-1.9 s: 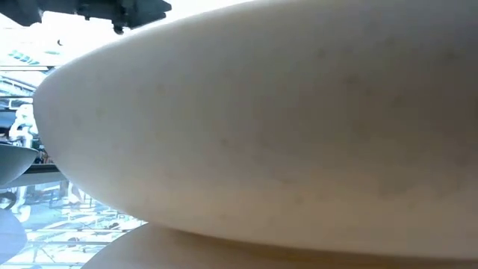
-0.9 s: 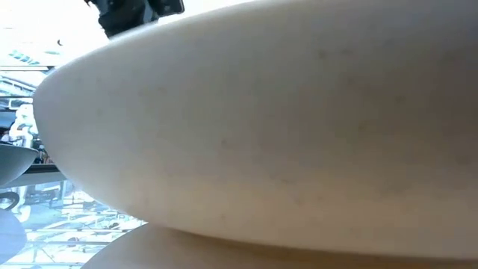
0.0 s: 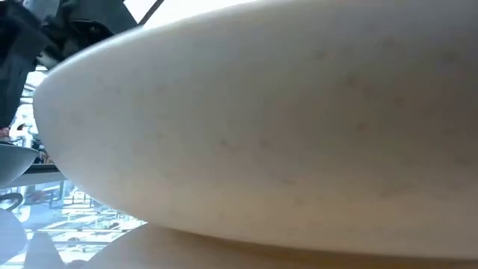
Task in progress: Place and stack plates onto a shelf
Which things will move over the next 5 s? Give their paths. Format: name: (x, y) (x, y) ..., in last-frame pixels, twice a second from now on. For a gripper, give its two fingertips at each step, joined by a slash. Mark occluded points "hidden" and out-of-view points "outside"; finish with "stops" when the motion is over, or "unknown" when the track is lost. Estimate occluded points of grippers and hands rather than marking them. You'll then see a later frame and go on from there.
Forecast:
left gripper: (63, 146)/(43, 153) (36, 155)/(21, 187) (121, 111)/(112, 129) (205, 67)/(203, 70) (196, 64)/(194, 67) (188, 73)/(186, 76) (184, 83)/(179, 88) (188, 70)/(178, 83) (194, 41)/(186, 51) (193, 12)/(191, 22) (194, 5)/(193, 14)

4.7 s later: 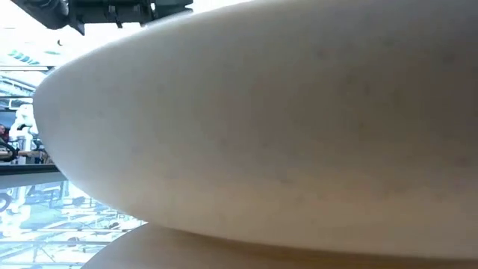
beige plate: (299, 123) (299, 123) (299, 123) (299, 123) (299, 123) (291, 123) stops
left gripper: (193, 1)/(193, 10) (194, 8)/(194, 17) (196, 13)/(194, 22) (196, 13)/(195, 22) (196, 13)/(195, 22) (192, 20)/(189, 29) (183, 22)/(180, 31) (165, 18)/(163, 27) (145, 19)/(144, 27) stops

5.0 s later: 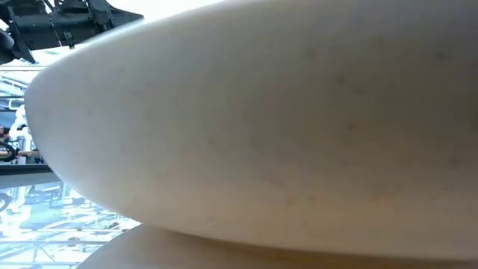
beige plate: (288, 123) (288, 123) (288, 123) (288, 123) (288, 123) (288, 123) (288, 123) (290, 123) (278, 111) (242, 89) (214, 77)
left gripper: (143, 16)/(143, 24) (165, 15)/(163, 25) (187, 15)/(182, 25) (213, 36)/(202, 49) (198, 67)/(176, 86) (205, 75)/(183, 101) (224, 71)/(205, 101) (228, 75)/(222, 86) (211, 61)/(206, 70) (163, 38)/(159, 46) (138, 37)/(135, 44)

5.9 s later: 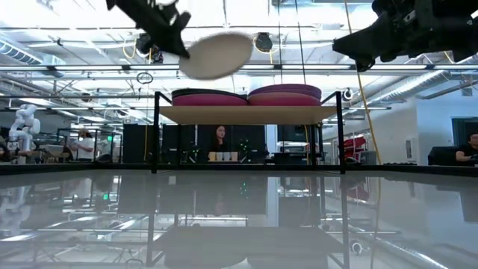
beige plate: (217, 56) (211, 81) (209, 90) stops
left gripper: (190, 55)/(187, 59) (186, 81)/(184, 85) (187, 77)/(181, 81) (179, 43)/(174, 50) (153, 2)/(150, 9) (127, 7)/(127, 16) (122, 34)/(123, 43) (126, 49)/(127, 59) (129, 64)/(130, 72) (129, 72)/(129, 79) (129, 72)/(129, 79)
right gripper: (334, 41)/(332, 49) (334, 41)/(332, 49) (335, 43)/(333, 51) (336, 45)/(334, 53) (343, 40)/(340, 48) (367, 15)/(362, 24) (384, 14)/(379, 23) (375, 36)/(371, 45) (368, 51)/(365, 59) stops

